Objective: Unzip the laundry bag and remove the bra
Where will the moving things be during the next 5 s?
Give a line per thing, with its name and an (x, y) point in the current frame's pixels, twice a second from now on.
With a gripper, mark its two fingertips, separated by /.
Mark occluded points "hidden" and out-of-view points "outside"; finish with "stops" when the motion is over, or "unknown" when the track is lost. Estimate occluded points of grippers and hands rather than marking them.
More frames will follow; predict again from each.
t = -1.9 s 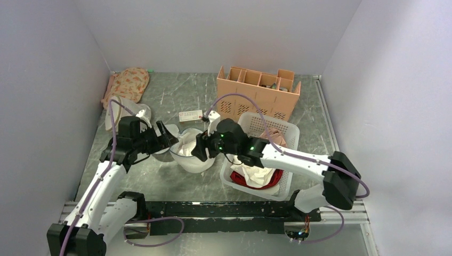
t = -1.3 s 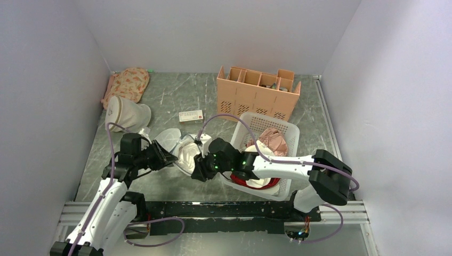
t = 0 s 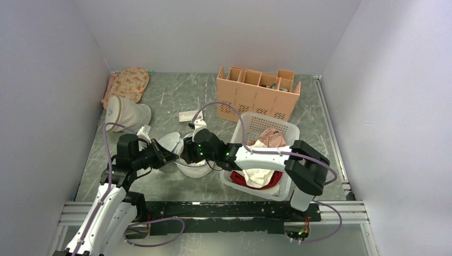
white bra: (193, 156) (193, 156) (192, 155) (192, 154) (192, 152) (194, 135) (236, 139) (259, 148) (266, 152) stops
robot's left gripper: (178, 156)/(178, 156) (178, 156)/(178, 156) (178, 156)/(178, 156) (178, 156)/(178, 156) (179, 156)/(179, 156) (179, 157)/(179, 157) (179, 157)/(179, 157) (179, 157)/(179, 157) (180, 153)/(180, 153) (185, 148)/(185, 148) (184, 150)/(190, 147)
robot's right gripper: (181, 155)/(188, 152) (177, 159)/(183, 156) (179, 158)/(180, 158) (182, 149)/(182, 148) (182, 140)/(183, 140) (189, 118)/(189, 118) (237, 112)/(237, 112) (264, 128)/(265, 128) (268, 134)/(269, 134) (274, 122)/(275, 122) (256, 141)/(260, 141)

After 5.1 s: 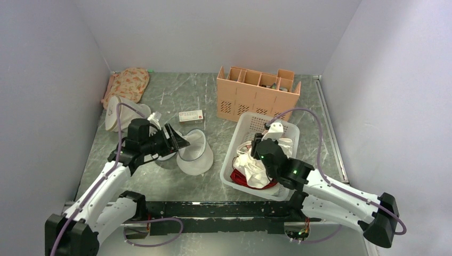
white mesh laundry bag: (186, 152) (185, 152) (185, 152) (185, 151) (182, 148) (179, 144) (177, 142) (178, 143) (182, 150) stops
robot's left gripper: (180, 149)/(189, 144) (163, 140)/(179, 134) (158, 143)/(173, 134) (152, 166)/(157, 151) (153, 164)/(155, 156) (152, 152)/(152, 152) (137, 120)/(137, 120) (161, 125)/(161, 125) (189, 148)/(189, 148) (192, 156)/(192, 156) (189, 154)/(196, 157)
robot's right gripper: (253, 141)/(260, 141) (248, 137)/(269, 136) (257, 134)/(277, 138) (254, 131)/(273, 132) (254, 131)/(271, 130) (253, 133)/(270, 132) (245, 133)/(261, 130) (236, 136)/(250, 131) (236, 135)/(250, 131) (240, 135)/(255, 131) (242, 136)/(258, 131)

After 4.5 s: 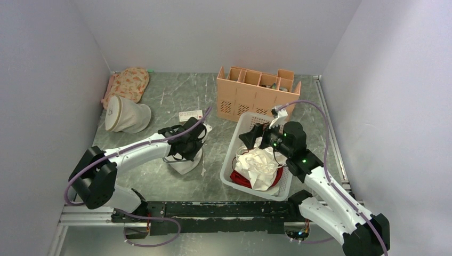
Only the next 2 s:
robot's left gripper: (192, 156)/(192, 156) (189, 154)/(196, 157) (191, 142)/(208, 146) (194, 121)/(212, 125) (97, 90)/(122, 97)
robot's right gripper: (240, 135)/(255, 131) (242, 136)/(258, 131) (242, 138)/(258, 133) (253, 124)/(273, 121) (302, 101)/(328, 102)

